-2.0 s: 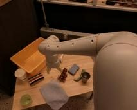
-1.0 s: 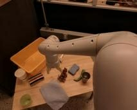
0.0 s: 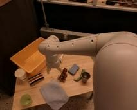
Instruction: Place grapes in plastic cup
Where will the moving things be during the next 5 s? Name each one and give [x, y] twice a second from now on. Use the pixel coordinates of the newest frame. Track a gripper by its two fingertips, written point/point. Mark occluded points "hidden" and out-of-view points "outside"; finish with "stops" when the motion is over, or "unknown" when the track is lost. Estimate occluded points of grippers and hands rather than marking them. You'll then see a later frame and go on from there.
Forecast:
bunch of red grapes: [63, 76] [63, 76] [63, 76] [63, 76] [63, 76] [63, 76] [63, 76] [63, 76] [62, 75] [61, 74] [59, 73]
robot's right gripper: [48, 72]/[61, 71] [52, 73]/[65, 73] [56, 75]/[67, 77] [55, 77]/[67, 79] [54, 79]/[66, 81] [54, 81]/[65, 82] [58, 82]/[62, 82] [59, 81]/[60, 81] [59, 79]/[60, 79] [59, 74]/[60, 74] [57, 71]/[58, 71]

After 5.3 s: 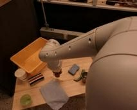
bunch of red grapes: [57, 72] [51, 72] [41, 76] [34, 80] [30, 82] [27, 84] [26, 87] [35, 92] [42, 93] stops
robot's right gripper: [56, 70]/[57, 70] [50, 70]/[51, 70] [39, 72]/[41, 72] [32, 75]/[33, 75] [27, 78]/[29, 77] [25, 80]/[26, 80] [24, 84]/[25, 84] [22, 86]/[23, 86] [22, 88]/[24, 87] [28, 84]/[41, 80] [38, 82]/[54, 81]

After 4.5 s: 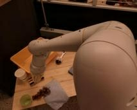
robot's right gripper: [28, 84]/[41, 80] [38, 82]/[54, 81] [43, 84]/[58, 84] [44, 84]/[58, 86] [44, 84]/[57, 85] [41, 83]/[54, 84] [39, 84]/[51, 84] [36, 87]/[48, 86] [37, 90]/[43, 89] [43, 90]/[45, 90] [42, 90]/[50, 87]

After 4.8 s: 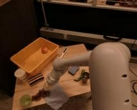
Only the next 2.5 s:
robot's right gripper: [42, 90]/[47, 89] [42, 89]/[55, 86] [42, 90]/[55, 88] [40, 91]/[53, 88] [38, 90]/[51, 87] [37, 91]/[50, 89]

